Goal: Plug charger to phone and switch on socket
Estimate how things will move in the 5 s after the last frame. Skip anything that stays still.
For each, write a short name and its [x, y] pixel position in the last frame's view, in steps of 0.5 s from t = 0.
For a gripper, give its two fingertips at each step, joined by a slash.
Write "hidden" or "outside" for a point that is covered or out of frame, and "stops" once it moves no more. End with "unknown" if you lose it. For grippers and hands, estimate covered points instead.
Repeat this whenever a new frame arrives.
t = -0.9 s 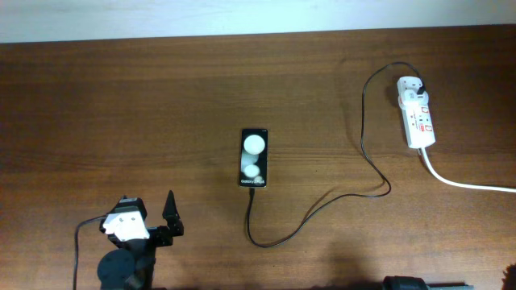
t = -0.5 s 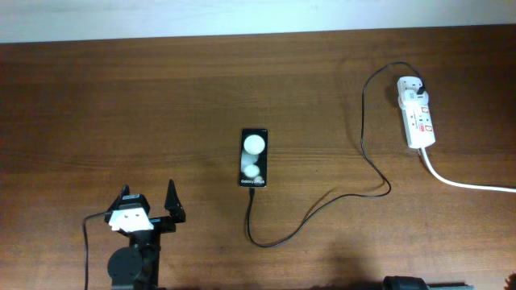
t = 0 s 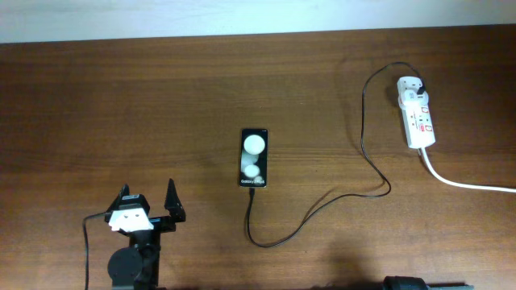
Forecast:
robot's right gripper: outside outside [471, 175]/[508, 185] [391, 165]/[420, 181] [384, 171]/[413, 187] [381, 172]/[411, 186] [371, 170]/[403, 177] [367, 174]/[411, 172] stops

